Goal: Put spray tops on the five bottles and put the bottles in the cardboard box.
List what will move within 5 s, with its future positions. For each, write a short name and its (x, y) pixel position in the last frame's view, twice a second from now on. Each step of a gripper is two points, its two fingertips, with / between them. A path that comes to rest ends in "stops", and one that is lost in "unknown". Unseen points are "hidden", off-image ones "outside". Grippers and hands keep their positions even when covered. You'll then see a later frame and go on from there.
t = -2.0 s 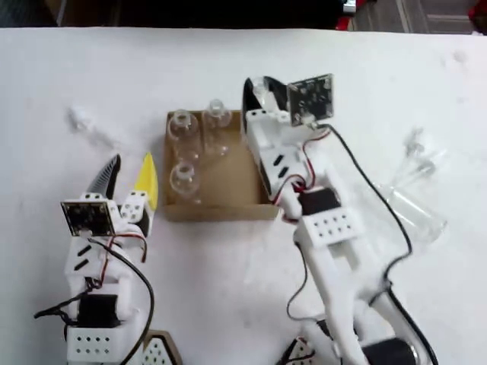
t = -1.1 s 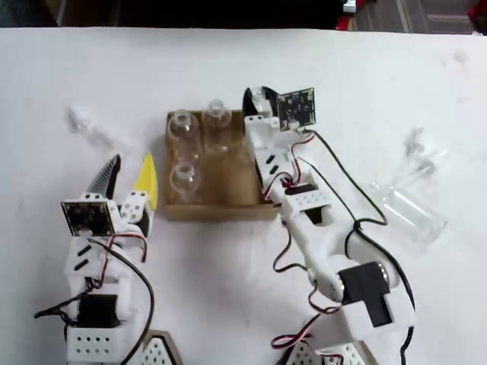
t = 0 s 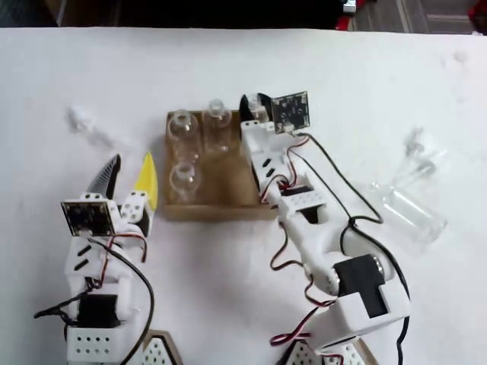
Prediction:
clear plastic bottle: (256, 123) (256, 127) (258, 132) (260, 137) stops
left gripper: (119, 154)/(148, 152) (119, 154)/(148, 152) (119, 154)/(148, 152) (119, 154)/(148, 152) (119, 154)/(148, 152) (119, 154)/(148, 152) (119, 154)/(148, 152) (112, 152)/(142, 149) (101, 147)/(133, 144) (88, 168)/(95, 168) (82, 215)/(88, 215)
right gripper: (243, 94)/(259, 94) (244, 99)/(259, 97) (246, 104)/(269, 100) (247, 109)/(279, 103) (247, 109)/(279, 103) (244, 108)/(275, 102) (269, 92)/(309, 92) (294, 117)/(328, 119) (318, 169)/(337, 171) (326, 192)/(342, 193) (324, 196)/(339, 198)

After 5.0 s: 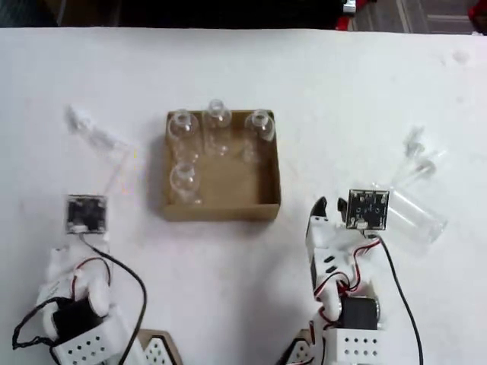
left gripper: (82, 215)/(88, 215) (93, 224)/(99, 225) (93, 225)/(99, 226) (93, 225)/(99, 226) (93, 225)/(99, 226) (93, 225)/(99, 226) (93, 225)/(99, 226) (93, 225)/(99, 226) (90, 222)/(96, 223) (111, 223)/(117, 225) (126, 225)/(131, 228)
right gripper: (324, 196)/(339, 198) (324, 196)/(339, 198) (323, 201)/(339, 202) (323, 203)/(339, 205) (323, 203)/(339, 205) (323, 203)/(339, 205) (323, 203)/(339, 205) (323, 203)/(339, 205) (355, 200)/(371, 205) (362, 210)/(378, 212) (361, 214)/(375, 211)

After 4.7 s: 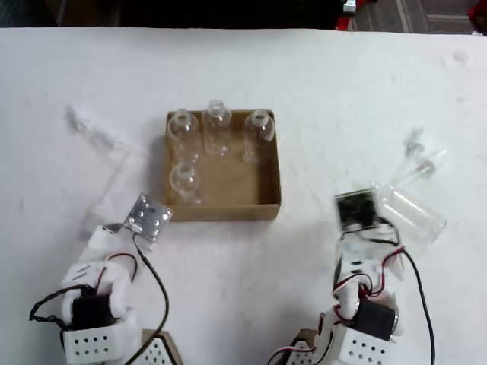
clear plastic bottle: (411, 212) (411, 212) (411, 212) (411, 212) (411, 212) (411, 212) (411, 212) (412, 212) (412, 212) (415, 204) (410, 184)
right gripper: (358, 217)/(374, 216) (363, 213)/(376, 207) (372, 202)/(384, 193) (380, 190)/(391, 179) (375, 194)/(391, 179) (373, 196)/(393, 177) (374, 198)/(394, 178) (377, 198)/(393, 182) (380, 197)/(390, 185) (384, 188)/(394, 176) (379, 161)/(391, 149)

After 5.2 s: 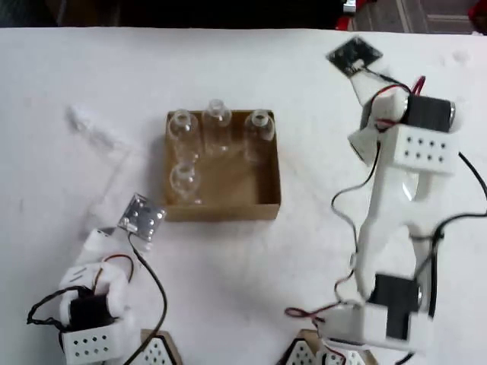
clear plastic bottle: (406, 173) hidden hidden hidden (309, 130) (263, 127) (262, 146) (261, 165) (260, 176) stops
right gripper: (374, 146)/(387, 135) (354, 144)/(370, 135) (334, 141)/(354, 135) (319, 131)/(342, 125) (294, 113)/(316, 104) (251, 111)/(272, 101) (253, 128)/(273, 120) (255, 145)/(275, 140) (256, 156)/(276, 151) (256, 155)/(275, 151) (252, 159)/(275, 154)

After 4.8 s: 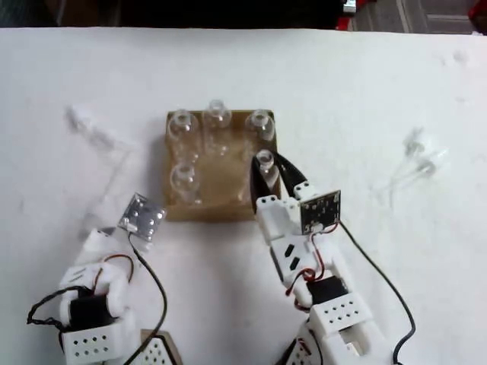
clear plastic bottle: (259, 176) (256, 180) (252, 184) stops
left gripper: (122, 227)/(127, 230) (122, 227)/(127, 230) (122, 227)/(127, 230) (122, 227)/(127, 230) (122, 227)/(127, 230) (122, 227)/(127, 230) (122, 227)/(127, 230) (122, 227)/(127, 230) (121, 227)/(126, 230) (91, 215)/(97, 218) (42, 186)/(49, 187)
right gripper: (254, 156)/(274, 151) (250, 164)/(276, 157) (246, 172)/(278, 163) (244, 169)/(272, 159) (257, 160)/(286, 149) (305, 170)/(336, 166) (329, 180)/(360, 181) (345, 190)/(376, 194) (345, 195)/(375, 199) (338, 197)/(368, 198) (338, 197)/(368, 198)

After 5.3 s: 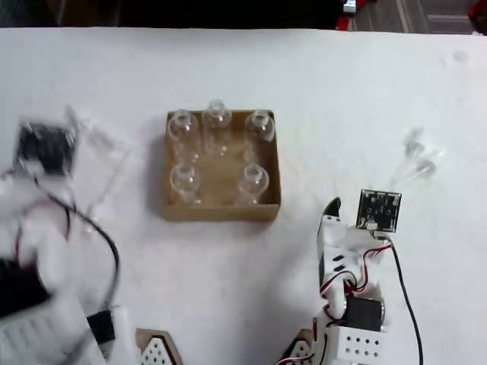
white spray top with tube: (86, 126) (86, 126) (86, 126) (86, 126) (86, 126) (80, 124) hidden hidden hidden (69, 208) (67, 205)
left gripper: (32, 167)/(40, 167) (40, 141)/(53, 137) (47, 116)/(65, 108) (61, 125)/(84, 109) (70, 125)/(82, 116) (65, 118)/(73, 112) (61, 87)/(70, 82) (44, 149)/(53, 145) (64, 210)/(75, 206) (58, 215)/(84, 208) (52, 201)/(78, 192)

